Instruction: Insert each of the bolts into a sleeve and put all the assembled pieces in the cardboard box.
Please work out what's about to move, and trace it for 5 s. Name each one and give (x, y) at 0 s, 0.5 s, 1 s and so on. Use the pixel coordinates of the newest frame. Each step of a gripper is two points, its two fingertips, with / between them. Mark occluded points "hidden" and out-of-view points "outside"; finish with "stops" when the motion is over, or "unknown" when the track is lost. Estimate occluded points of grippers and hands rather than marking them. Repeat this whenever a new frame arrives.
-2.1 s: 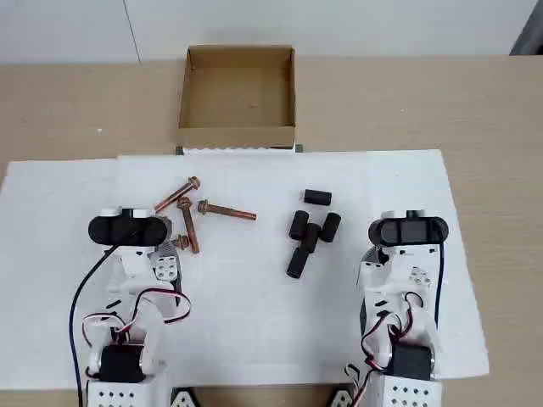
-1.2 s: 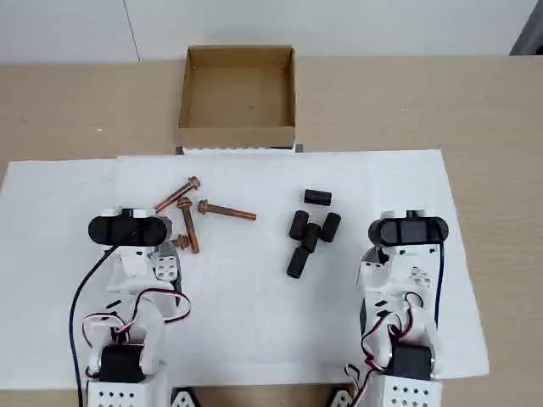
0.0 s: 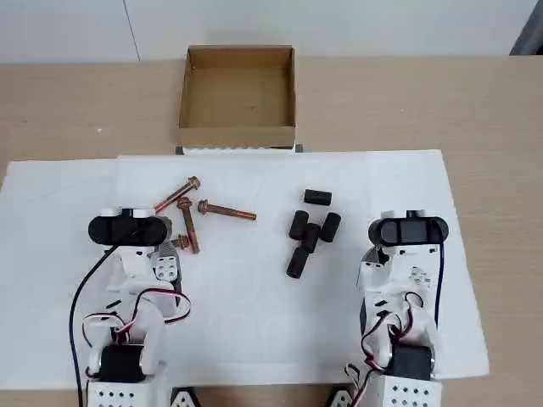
left gripper: (157, 218)/(164, 218) (158, 217)/(165, 218) (155, 218)/(162, 219) (146, 210)/(154, 211) (143, 196)/(153, 198) (134, 200)/(143, 202) (115, 203)/(123, 204) (114, 206)/(122, 207) (112, 214)/(121, 214) stops
right gripper: (381, 232)/(389, 231) (381, 232)/(389, 231) (381, 232)/(389, 231) (381, 232)/(389, 231) (368, 233)/(376, 232) (363, 231)/(371, 230) (385, 223)/(395, 223) (368, 216)/(385, 219) (326, 215)/(353, 220) (317, 218)/(344, 222) (317, 220)/(341, 224)

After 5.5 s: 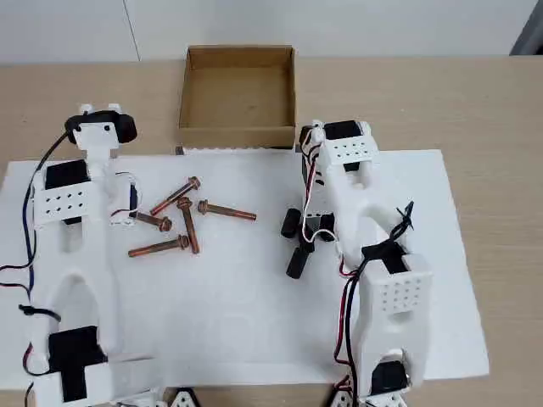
black sleeve: (327, 226) (347, 218) (366, 209) (381, 219) (381, 216) (381, 216) (381, 216) (381, 216) (381, 216) (382, 213) (386, 204)
left gripper: (114, 215)/(122, 215) (129, 201)/(137, 202) (143, 187)/(153, 189) (152, 177)/(168, 186) (165, 177)/(184, 192) (172, 183)/(188, 200) (174, 185)/(186, 197) (171, 179)/(186, 195) (173, 184)/(185, 197) (173, 180)/(182, 191) (163, 151)/(172, 158)
right gripper: (316, 223)/(338, 226) (336, 214)/(357, 218) (356, 205)/(376, 209) (371, 216)/(391, 220) (371, 214)/(391, 217) (371, 214)/(391, 217) (371, 214)/(391, 217) (371, 214)/(391, 217) (371, 214)/(391, 217) (371, 211)/(392, 214) (374, 202)/(397, 204)

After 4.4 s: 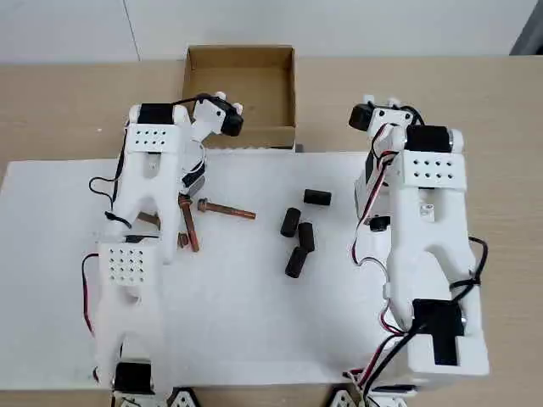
copper flange bolt: (176, 197) hidden (160, 163) (166, 161) (165, 179) (167, 204) (187, 214) (211, 220) (240, 230) (243, 234) (249, 238)
black sleeve: (381, 216) (384, 202) (391, 212) (389, 231) hidden hidden hidden hidden (254, 266) (260, 264) hidden
left gripper: (176, 187)/(184, 198) (164, 153)/(173, 159) (158, 147)/(169, 152) (160, 149)/(173, 152) (156, 174)/(173, 174) (155, 194)/(171, 191) (173, 203)/(189, 199) (195, 208)/(212, 204) (221, 218)/(240, 213) (226, 221)/(245, 219) (231, 226)/(250, 222)
right gripper: (371, 214)/(391, 217) (373, 199)/(395, 203) (379, 211)/(402, 210) (378, 229)/(400, 226) (357, 234)/(378, 229) (309, 238)/(329, 230) (284, 248)/(302, 239) (264, 261)/(281, 250) (248, 271)/(264, 259) (253, 269)/(269, 256) (252, 269)/(268, 256)

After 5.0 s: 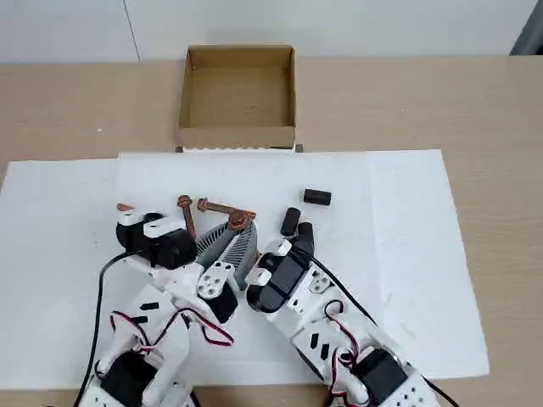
copper flange bolt: (249, 238) (253, 249) (254, 262) (265, 266) (265, 267) (286, 251) hidden hidden hidden (296, 117) hidden
black sleeve: hidden hidden (255, 266) (264, 267) (265, 268) (286, 253) hidden hidden (328, 154) hidden hidden
left gripper: (231, 226)/(250, 222) (237, 237)/(255, 233) (238, 248)/(257, 248) (242, 247)/(270, 256) (223, 228)/(256, 236) (181, 215)/(190, 215) (160, 215)/(167, 215) stops
right gripper: (252, 269)/(268, 256) (252, 269)/(268, 256) (248, 271)/(264, 259) (255, 268)/(271, 255) (256, 269)/(272, 256) (283, 249)/(301, 239) (314, 230)/(333, 223) (329, 221)/(350, 214) (320, 166)/(341, 159) (295, 123)/(314, 113) (276, 105)/(294, 95)

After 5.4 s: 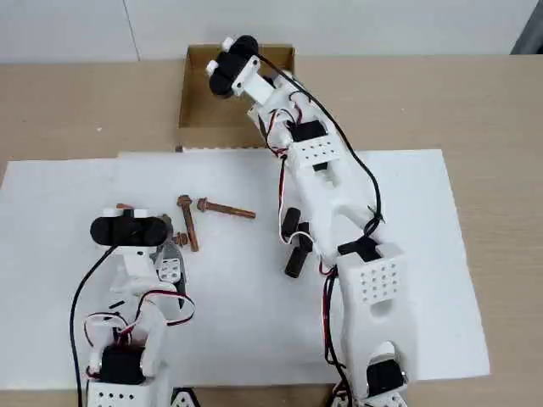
black sleeve: (271, 89) hidden hidden hidden (283, 92) stops
left gripper: (159, 215)/(165, 215) (159, 215)/(165, 215) (159, 215)/(165, 215) (159, 215)/(165, 215) (159, 215)/(165, 215) (159, 215)/(165, 215) (159, 215)/(165, 215) (158, 215)/(165, 215) (158, 215)/(165, 215) (149, 215)/(166, 215) (123, 212)/(143, 212)
right gripper: (263, 95)/(280, 84) (264, 103)/(290, 77) (276, 124)/(300, 101) (297, 156)/(318, 134) (314, 190)/(327, 166) (318, 205)/(325, 180) (316, 208)/(321, 187) (317, 202)/(323, 182) (319, 187)/(330, 169) (343, 190)/(363, 182) (383, 244)/(405, 242)

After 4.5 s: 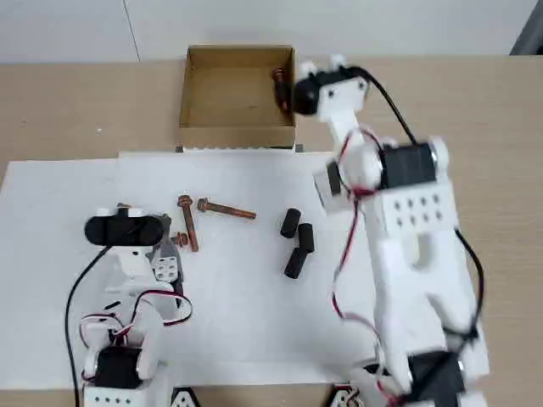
copper flange bolt: (188, 222) (188, 222) (188, 222) (188, 222) (188, 222) (188, 222) (188, 223) (187, 223) (187, 224) (183, 190) (186, 175)
black sleeve: hidden hidden hidden (393, 261) (393, 261) (392, 261) (392, 260) (392, 260) (392, 260) (397, 255) (409, 258)
left gripper: (149, 215)/(166, 215) (123, 212)/(143, 212) (145, 210)/(171, 205) (161, 210)/(192, 201) (167, 212)/(196, 203) (169, 209)/(196, 202) (170, 209)/(196, 203) (174, 213)/(194, 209) (176, 213)/(189, 209) (172, 177)/(186, 174) (176, 159)/(191, 159)
right gripper: (343, 190)/(363, 182) (383, 244)/(405, 242) (382, 255)/(404, 254) (382, 261)/(404, 260) (382, 261)/(404, 260) (381, 261)/(404, 260) (381, 260)/(403, 259) (381, 260)/(403, 259) (381, 260)/(403, 259) (386, 256)/(408, 255) (397, 251)/(420, 249)

